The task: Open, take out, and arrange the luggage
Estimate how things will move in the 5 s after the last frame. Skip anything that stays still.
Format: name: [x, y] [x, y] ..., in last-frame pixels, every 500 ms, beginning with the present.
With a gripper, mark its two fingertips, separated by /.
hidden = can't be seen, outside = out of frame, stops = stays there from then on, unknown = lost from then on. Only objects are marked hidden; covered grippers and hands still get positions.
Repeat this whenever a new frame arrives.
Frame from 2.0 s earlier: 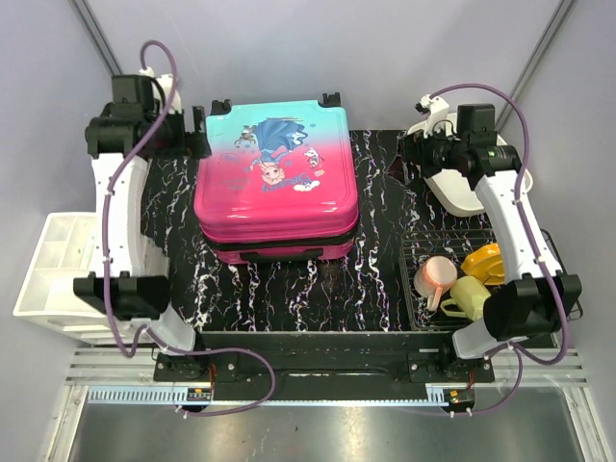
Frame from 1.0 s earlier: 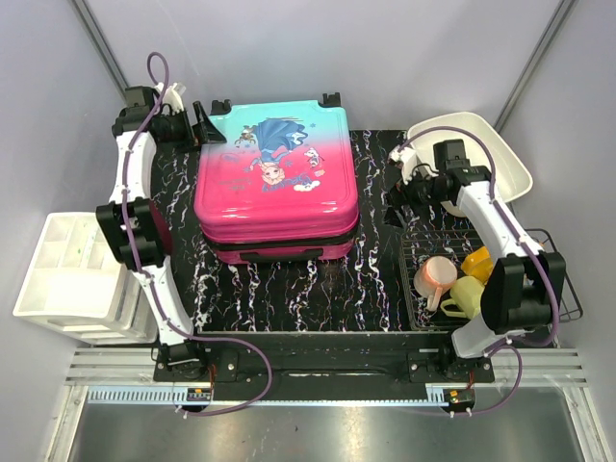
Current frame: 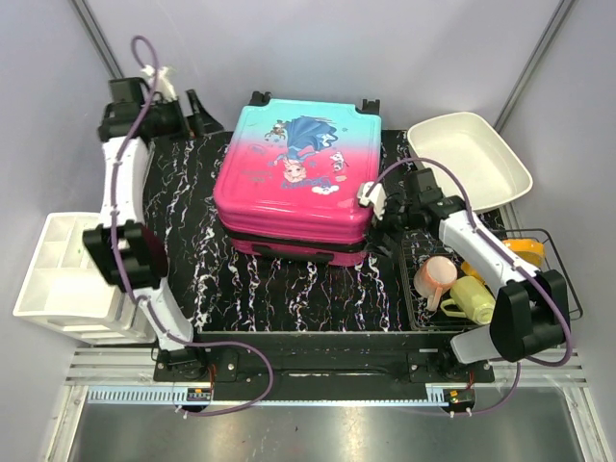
pink and teal suitcase: [297, 181] [278, 185] [276, 185] [276, 185] [276, 185] [276, 185] [278, 185] [285, 184] [290, 182] stops
robot's left gripper: [203, 133]/[224, 128] [200, 202]/[225, 193] [205, 237]/[227, 230] [218, 269]/[236, 253] [223, 265]/[241, 247] [224, 266]/[242, 248] [224, 263]/[242, 246] [209, 243]/[225, 226] [185, 204]/[204, 184] [223, 153]/[251, 168] [256, 183]/[277, 209]
robot's right gripper: [365, 249]/[373, 222] [324, 264]/[329, 236] [337, 193]/[356, 171] [365, 130]/[395, 126] [376, 110]/[402, 116] [357, 116]/[375, 128] [362, 121]/[367, 126] [381, 141]/[388, 151] [376, 144]/[392, 162] [394, 164]/[414, 168] [357, 201]/[373, 195]

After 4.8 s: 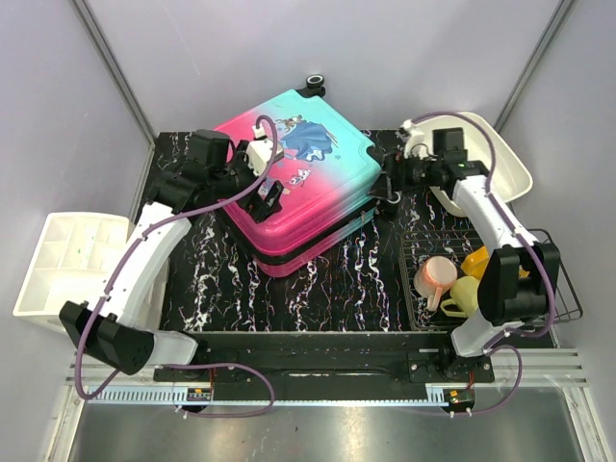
robot's left gripper: [260, 180]/[281, 207] [254, 184]/[276, 208] [257, 184]/[280, 207] [257, 185]/[280, 207] [253, 184]/[276, 205] [238, 174]/[263, 187] [221, 159]/[247, 168] [218, 153]/[243, 161] [217, 153]/[242, 159] [200, 156]/[224, 156] [195, 184]/[217, 177]
robot's right gripper: [369, 193]/[386, 188] [359, 204]/[374, 198] [381, 216]/[393, 209] [375, 211]/[385, 203] [375, 209]/[375, 208] [386, 203]/[386, 203] [388, 188]/[388, 188] [382, 181]/[382, 181] [374, 176]/[374, 176] [379, 164]/[391, 168] [412, 133]/[432, 140]

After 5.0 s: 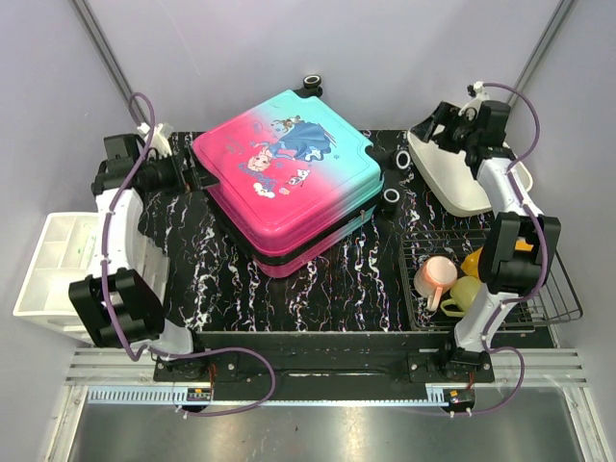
pink and teal suitcase: [289, 182] [289, 182] [281, 181] [274, 180] [268, 181] [264, 182] stops
robot's left gripper: [196, 187]/[218, 181] [207, 211]/[227, 201] [202, 189]/[219, 176] [197, 150]/[213, 142] [187, 133]/[213, 134] [188, 135]/[215, 140] [190, 138]/[216, 143] [191, 144]/[217, 148] [192, 148]/[218, 151] [194, 152]/[219, 154] [193, 156]/[218, 157]
robot's right gripper: [412, 131]/[431, 138] [371, 145]/[386, 150] [362, 174]/[372, 176] [330, 203]/[338, 200] [348, 194]/[362, 180] [358, 227]/[367, 210] [338, 237]/[343, 221] [329, 240]/[333, 224] [321, 240]/[324, 228] [320, 231]/[320, 231] [335, 203]/[335, 203]

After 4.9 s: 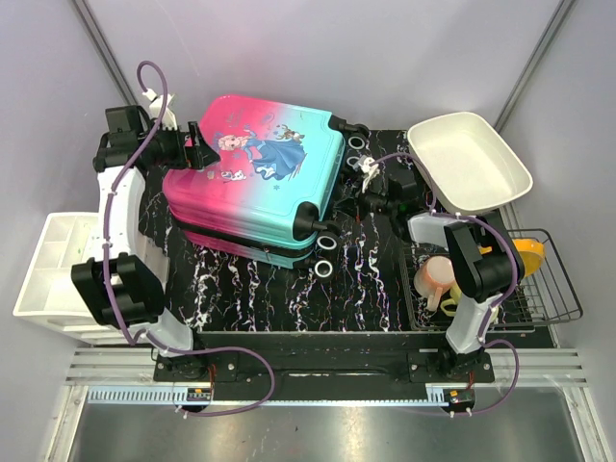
pink and teal suitcase: [259, 181] [259, 181] [259, 181] [270, 180] [275, 180] [259, 174] [259, 174] [259, 174] [258, 170] [257, 166] [253, 162]
robot's left gripper: [194, 155]/[218, 157] [191, 157]/[216, 160] [164, 156]/[189, 153] [202, 143]/[222, 146] [216, 135]/[237, 151] [291, 227]/[282, 265] [290, 244]/[277, 275] [283, 248]/[271, 275] [275, 241]/[263, 268] [270, 241]/[257, 269] [256, 237]/[243, 263]
robot's right gripper: [334, 204]/[334, 204] [339, 188]/[339, 188] [338, 189]/[338, 189] [341, 199]/[341, 199] [343, 209]/[343, 209] [320, 218]/[320, 218] [330, 213]/[330, 213] [359, 190]/[359, 190] [375, 171]/[375, 171] [376, 155]/[383, 150] [365, 188]/[373, 178]

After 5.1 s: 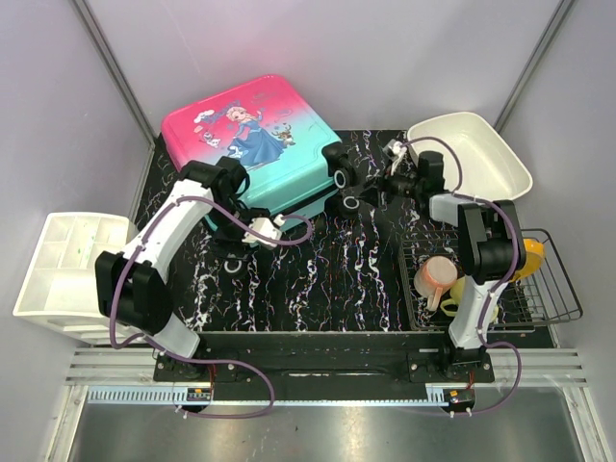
pink and teal suitcase: [252, 161] [249, 160] [247, 159] [245, 158] [244, 158] [245, 158] [246, 158] [241, 158] stops
robot's left gripper: [248, 236]/[235, 262] [240, 235]/[227, 261] [237, 234]/[225, 259] [236, 232]/[224, 257] [237, 231]/[224, 256] [237, 231]/[224, 256] [239, 233]/[226, 257] [217, 233]/[207, 257] stops
robot's right gripper: [355, 196]/[363, 186] [330, 197]/[338, 186] [330, 196]/[338, 185] [330, 194]/[331, 191] [330, 192]/[332, 190] [332, 192]/[334, 190] [336, 194]/[339, 192] [377, 181]/[391, 179] [343, 190]/[354, 188] [323, 194]/[332, 191] [316, 197]/[320, 195]

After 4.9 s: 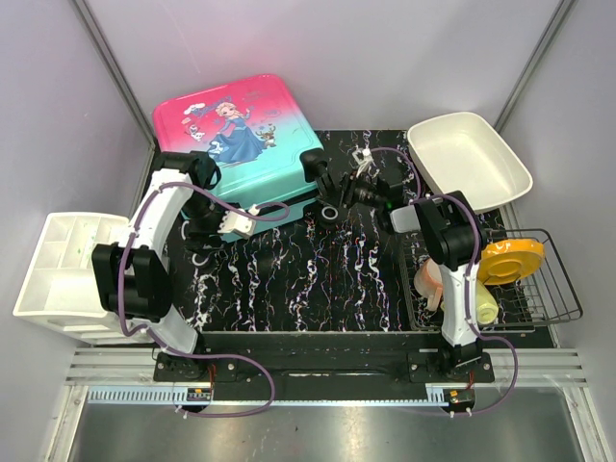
pink and teal suitcase: [239, 158] [239, 158] [239, 158] [239, 158] [240, 159] [249, 165] [258, 171] stops
robot's left gripper: [215, 234]/[206, 257] [214, 234]/[205, 258] [213, 235]/[204, 258] [217, 192]/[226, 218] [147, 139]/[177, 131] [166, 146]/[192, 142] [197, 131]/[221, 138] [242, 180]/[264, 196] [276, 235]/[296, 256] [288, 239]/[300, 246] [276, 239]/[290, 252]
robot's right gripper: [316, 196]/[322, 194] [319, 196]/[319, 196] [330, 180]/[330, 180] [326, 172]/[326, 172] [325, 176]/[325, 176] [325, 189]/[325, 189] [324, 225]/[324, 225] [314, 232]/[314, 232] [317, 231]/[317, 231] [319, 227]/[319, 227] [325, 207]/[325, 207]

